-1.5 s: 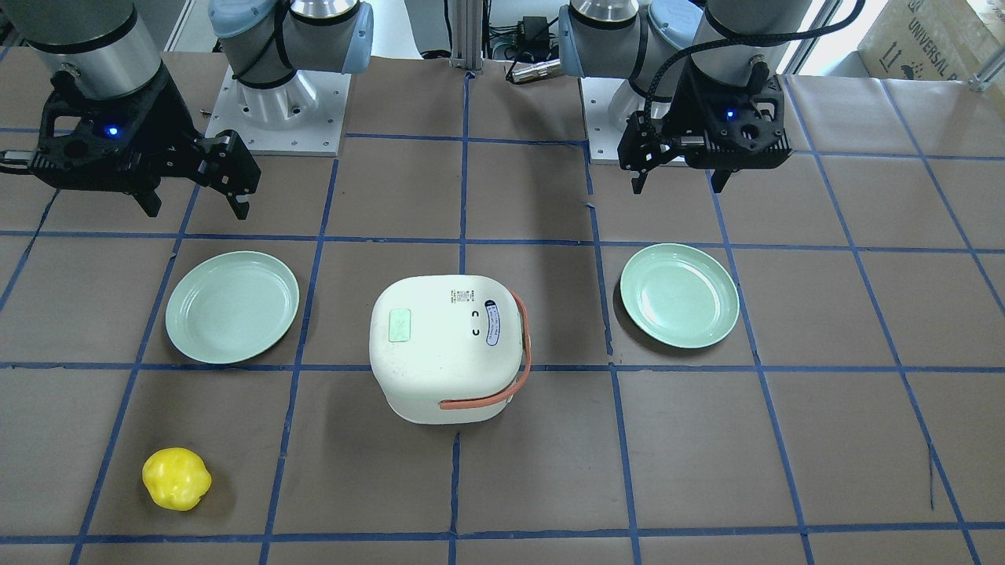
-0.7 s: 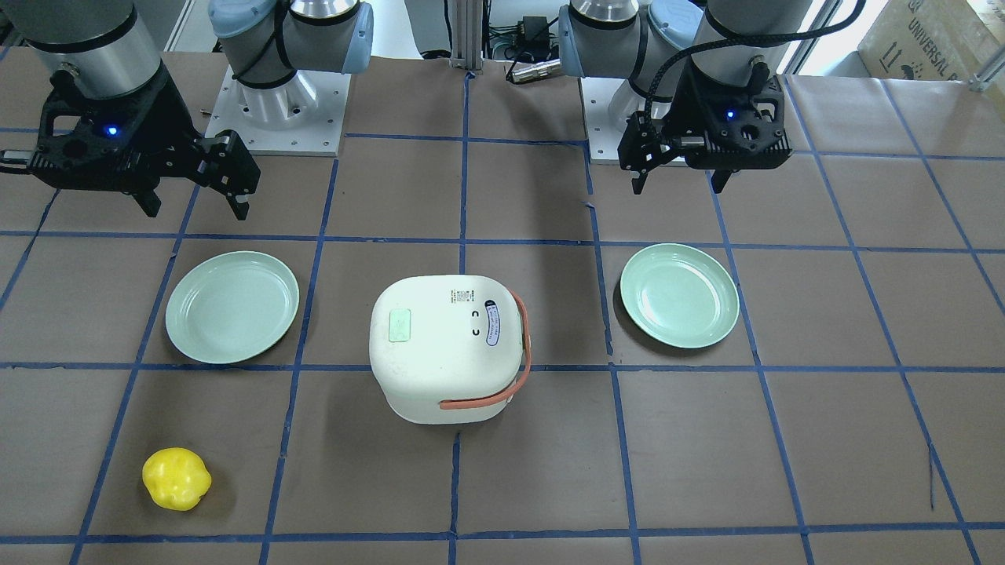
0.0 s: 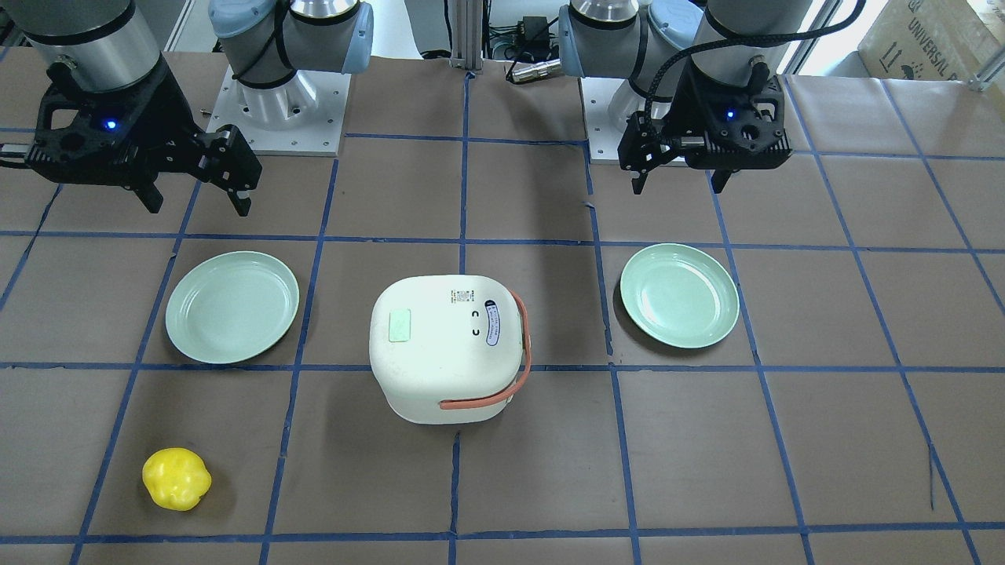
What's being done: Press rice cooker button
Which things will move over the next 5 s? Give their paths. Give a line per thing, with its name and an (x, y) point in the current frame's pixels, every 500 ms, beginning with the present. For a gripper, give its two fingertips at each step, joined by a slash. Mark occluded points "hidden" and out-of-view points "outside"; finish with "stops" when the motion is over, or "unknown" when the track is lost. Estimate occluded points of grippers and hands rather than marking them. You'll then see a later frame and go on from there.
robot's right gripper: (263, 212)/(186, 208) (266, 205)/(190, 200) (266, 209)/(189, 205) (270, 211)/(196, 208) (279, 239)/(252, 240) (334, 286)/(333, 286) (372, 304)/(372, 304) (387, 310)/(387, 310) (402, 314)/(402, 314) stops

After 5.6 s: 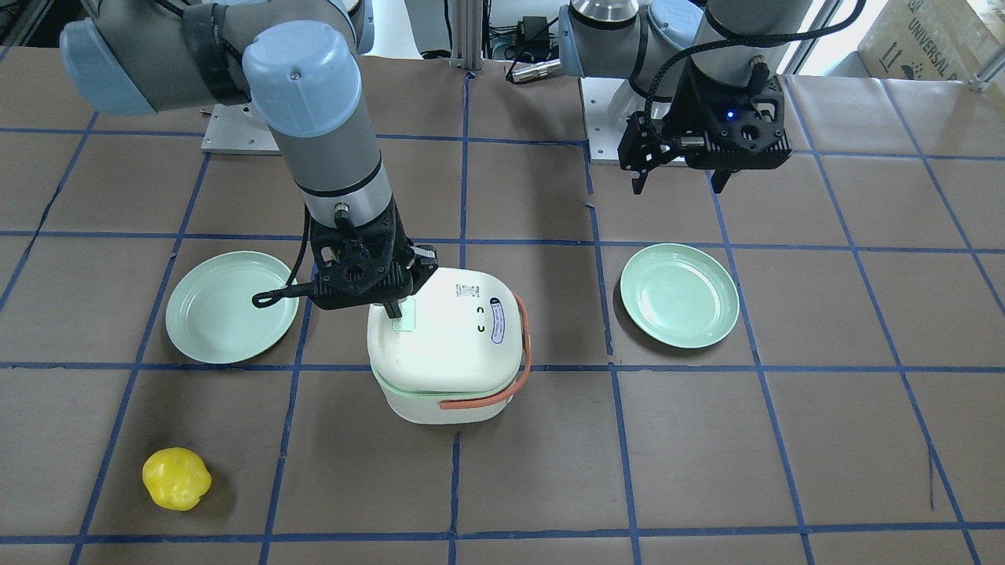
robot's right gripper: (404, 309)/(403, 309) (401, 287)/(344, 293) (338, 294)/(259, 293) (283, 296)/(202, 289) (274, 259)/(194, 251) (250, 257)/(169, 247) (247, 257)/(165, 247) (251, 255)/(170, 245) (258, 253)/(178, 245) stops

